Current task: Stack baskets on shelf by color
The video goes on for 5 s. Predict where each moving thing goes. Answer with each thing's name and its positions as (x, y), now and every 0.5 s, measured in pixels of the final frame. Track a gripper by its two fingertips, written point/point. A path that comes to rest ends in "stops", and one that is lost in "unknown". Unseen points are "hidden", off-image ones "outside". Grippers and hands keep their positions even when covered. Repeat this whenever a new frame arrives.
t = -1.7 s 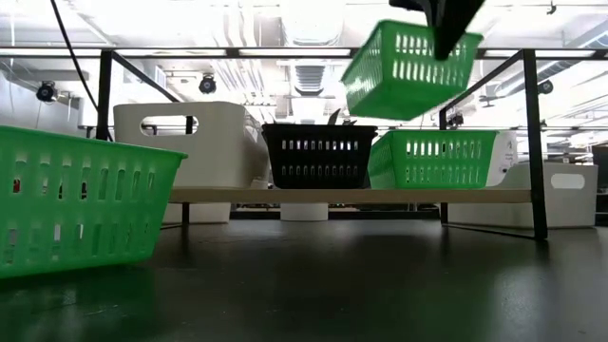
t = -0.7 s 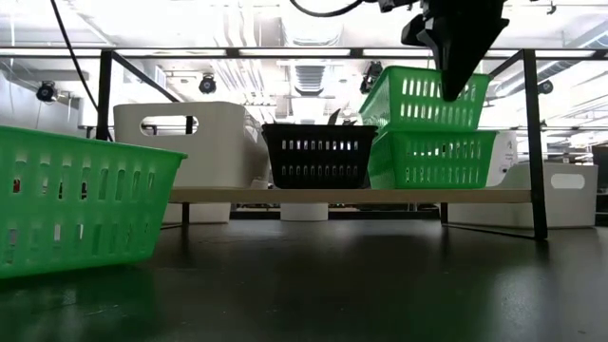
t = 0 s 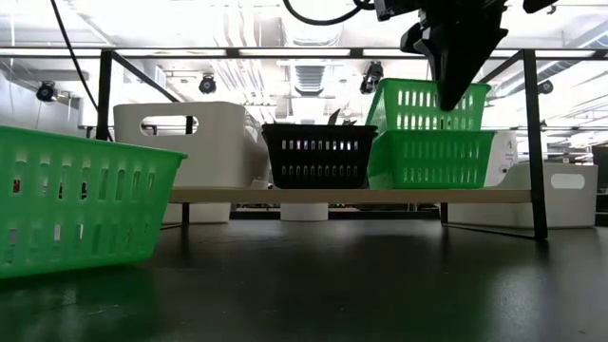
green slotted basket: (425, 120) (426, 131) (428, 143) (429, 154) stops
left gripper: outside outside outside (318, 105)/(325, 99) (290, 134)/(296, 129) (296, 111)/(302, 106) (237, 106)/(243, 102) (178, 100)/(184, 98) (138, 121)/(151, 120) (130, 163)/(157, 163) (129, 179)/(161, 179)
right gripper: (447, 111)/(443, 106) (459, 76)/(454, 72) (471, 41)/(466, 37) (483, 6)/(478, 3) (484, 15)/(478, 11) (483, 20)/(477, 15) outside outside outside outside outside

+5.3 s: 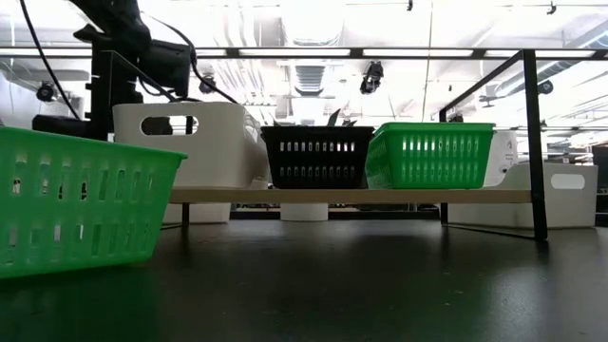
white bin with handles: (188, 198) (157, 192) (163, 158) hidden hidden hidden hidden hidden hidden hidden hidden
left gripper: (133, 185)/(152, 185) (129, 184)/(136, 184) (139, 150)/(145, 150) outside outside outside outside outside outside outside outside

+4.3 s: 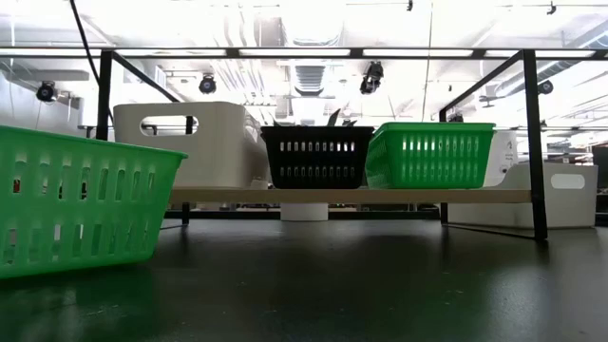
white bin with handles: hidden hidden hidden hidden hidden hidden (249, 30) (226, 48) (203, 65) (198, 78) (193, 92)
left gripper: outside outside outside outside outside outside (175, 8)/(179, 4) (167, 14)/(171, 10) (160, 21)/(164, 17) (162, 22)/(166, 18) (164, 23)/(168, 19)
right gripper: outside outside outside outside outside outside outside outside (167, 29)/(161, 19) (165, 49)/(159, 39) (163, 69)/(157, 60)

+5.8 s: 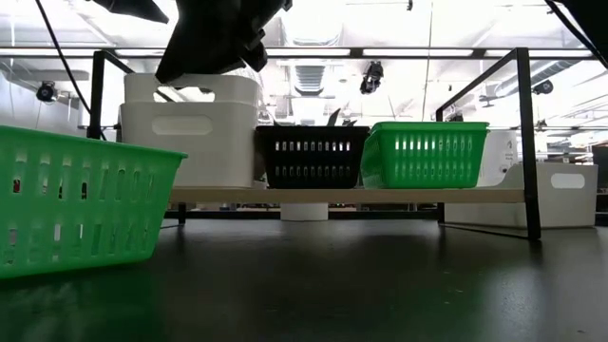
green slotted basket: (74, 201) (74, 201) (74, 201) (74, 201) (74, 201) (74, 201) (74, 201) (74, 201) (74, 194) (99, 133) (260, 8)
right gripper: (161, 83)/(172, 86) (222, 68)/(209, 51) outside outside outside outside (498, 10)/(491, 7) (498, 10)/(491, 7) (499, 9)/(493, 5) (503, 2)/(499, 0) outside

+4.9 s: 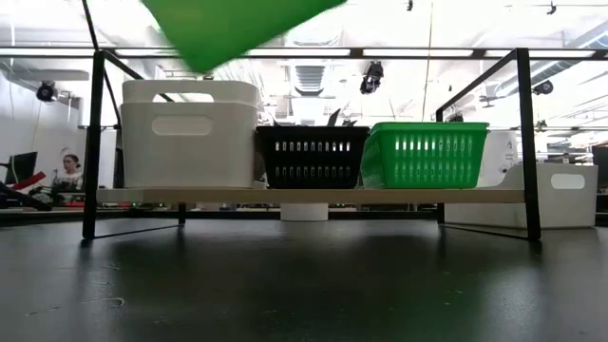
green slotted basket: (237, 10) (348, 3) (380, 33) (391, 72) (394, 91) (424, 148) stops
left gripper: outside outside outside (392, 51)/(399, 43) (396, 74)/(403, 66) (389, 80)/(407, 67) (388, 8)/(396, 5) outside outside outside outside

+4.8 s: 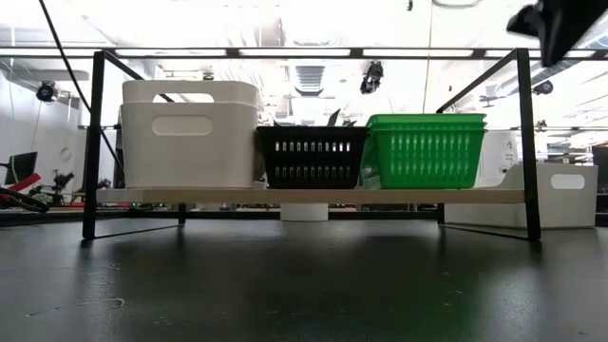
white bin with handles: (527, 198) (527, 198) (527, 198) (531, 198) (542, 191) (531, 149) (483, 77) (389, 43) (318, 61) (260, 40) (236, 57)
right gripper: (550, 66)/(544, 64) (587, 143)/(565, 143) (573, 166)/(555, 163) (576, 176)/(566, 173) (570, 174)/(564, 172) (534, 127)/(529, 123) (478, 51)/(475, 48) (386, 12)/(383, 10) (315, 24)/(313, 19) outside (232, 9)/(226, 4)

